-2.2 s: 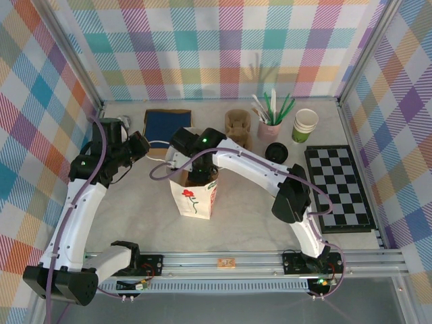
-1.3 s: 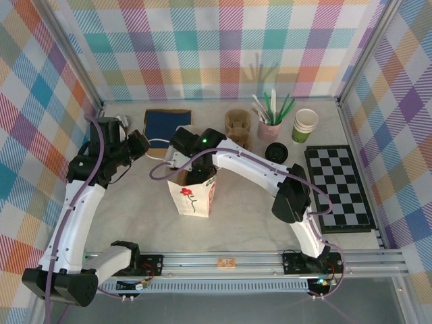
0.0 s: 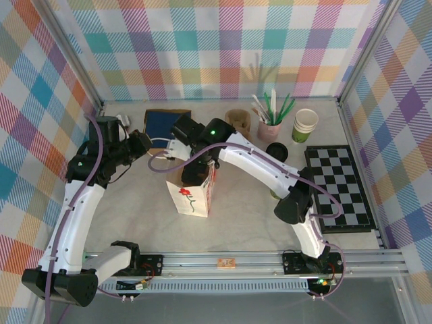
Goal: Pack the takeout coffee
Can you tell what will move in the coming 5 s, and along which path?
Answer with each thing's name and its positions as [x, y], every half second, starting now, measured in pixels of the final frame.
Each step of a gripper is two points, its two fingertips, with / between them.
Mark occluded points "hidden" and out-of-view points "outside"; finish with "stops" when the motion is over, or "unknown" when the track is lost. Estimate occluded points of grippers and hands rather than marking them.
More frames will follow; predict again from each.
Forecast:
white paper bag with rose print: [190, 171] [190, 171] [190, 171] [190, 171] [193, 167] [195, 163] [198, 164] [202, 170] [204, 170] [206, 168] [207, 167]
brown pulp cup carrier: [194, 178] [194, 178] [194, 178] [194, 178] [194, 174] [194, 170] [200, 163] [200, 164] [202, 166] [205, 168] [207, 170]
robot's left gripper: [146, 141]/[148, 140] [139, 138]/[154, 129] [155, 128]/[175, 124] [169, 134]/[183, 133] [178, 133]/[178, 133] [169, 131]/[169, 131] [170, 144]/[170, 144] [177, 153]/[177, 153] [174, 161]/[174, 161] [175, 169]/[175, 169] [179, 151]/[180, 151]
robot's right gripper: [191, 178]/[197, 153] [185, 164]/[196, 137] [206, 126]/[231, 111] [207, 134]/[231, 129] [212, 138]/[215, 138] [205, 135]/[205, 135] [211, 137]/[211, 137] [216, 141]/[216, 141] [216, 157]/[216, 157] [218, 168]/[219, 168] [215, 140]/[216, 139]

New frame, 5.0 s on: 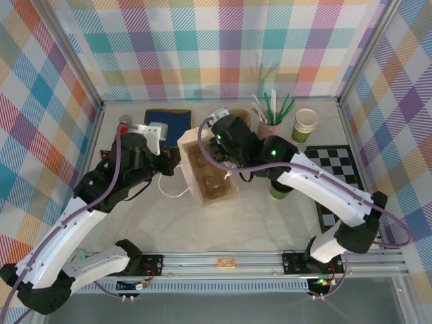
white paper bag with rose print: [207, 167] [209, 174] [210, 179] [211, 180] [211, 180] [211, 180] [211, 180] [211, 177] [212, 174] stops
brown pulp cup carrier: [207, 170] [209, 179] [211, 187] [213, 190] [213, 190] [213, 190] [212, 189] [213, 187] [214, 184] stops
robot's left gripper: [179, 150]/[180, 150] [177, 149]/[177, 149] [181, 152]/[181, 152] [166, 134]/[186, 131] [153, 157]/[173, 152] [161, 160]/[175, 156] [165, 159]/[175, 156] [164, 158]/[173, 156] [163, 158]/[172, 155] [164, 159]/[172, 156] [169, 158]/[173, 157]
robot's right gripper: [215, 139]/[216, 139] [218, 147]/[219, 147] [222, 147]/[223, 147] [217, 132]/[226, 129] [204, 157]/[204, 157] [208, 167]/[208, 167] [211, 175]/[211, 175] stops

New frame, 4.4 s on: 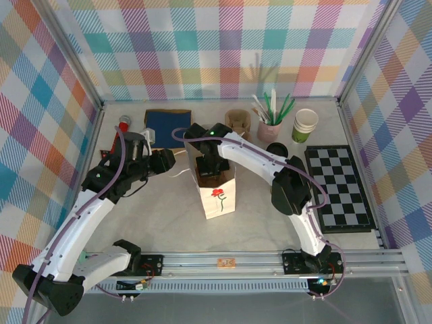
white paper bag with rose print: [211, 173] [212, 172] [213, 172] [213, 171] [212, 170] [212, 169] [211, 167] stops

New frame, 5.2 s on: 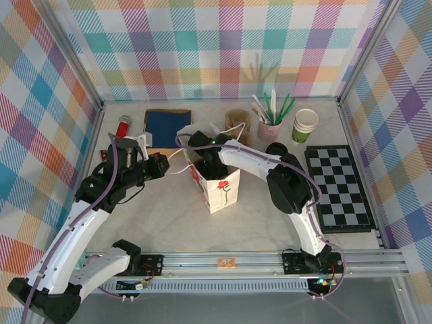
robot's left gripper: [167, 160]/[167, 160] [167, 160]/[168, 160] [163, 160]/[171, 157] [158, 153]/[173, 149] [166, 148]/[183, 144] [170, 143]/[187, 140] [164, 140]/[183, 136] [164, 138]/[183, 134] [161, 135]/[181, 131] stops
robot's right gripper: [210, 178]/[210, 178] [203, 168]/[209, 168] [197, 165]/[211, 163] [198, 153]/[216, 149] [228, 135]/[246, 134] [247, 143]/[274, 141] [281, 171]/[309, 175] [271, 177]/[297, 180] stops

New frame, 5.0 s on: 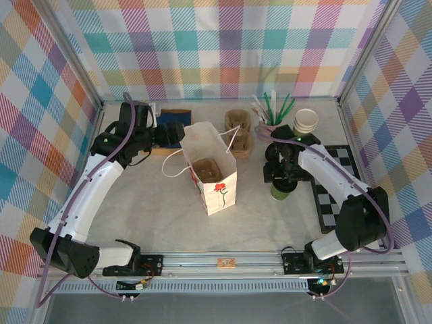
green coffee cup with black lid: [283, 185] [282, 185] [282, 185] [282, 185] [282, 185] [282, 185] [281, 186] [281, 186] [280, 186] [280, 184] [277, 176]
robot's right gripper: [271, 180]/[296, 179] [269, 180]/[294, 177] [270, 180]/[295, 176] [271, 182]/[295, 176] [271, 184]/[295, 177] [272, 186]/[296, 179] [270, 189]/[293, 183] [268, 190]/[290, 185] [269, 191]/[290, 186] [269, 190]/[289, 186] [268, 184]/[288, 179]

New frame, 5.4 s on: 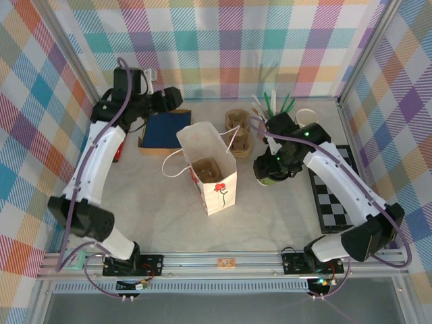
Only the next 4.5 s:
white paper bag with rose print: [209, 167] [212, 174] [215, 180] [217, 185] [217, 185] [217, 185] [217, 185] [218, 185] [219, 185] [222, 186]
brown pulp cup carrier: [212, 180] [214, 186] [217, 191] [219, 195] stops
green coffee cup with black lid: [275, 170] [266, 162] [256, 153] [244, 148] [228, 155] [222, 159] [219, 163] [221, 168] [224, 173] [225, 177]
robot's left gripper: [160, 103]/[178, 98] [182, 116]/[198, 112] [198, 132]/[215, 129] [200, 138]/[219, 135] [184, 122]/[203, 119] [183, 127]/[202, 125] [184, 134]/[202, 131] [184, 136]/[200, 134] [186, 136]/[200, 135] [190, 136]/[201, 137]
robot's right gripper: [261, 173]/[283, 169] [266, 162]/[289, 156] [254, 158]/[277, 149] [232, 155]/[254, 142] [220, 156]/[243, 144] [216, 160]/[239, 148] [202, 168]/[227, 159] [207, 173]/[231, 164] [210, 176]/[234, 167] [213, 181]/[236, 172]

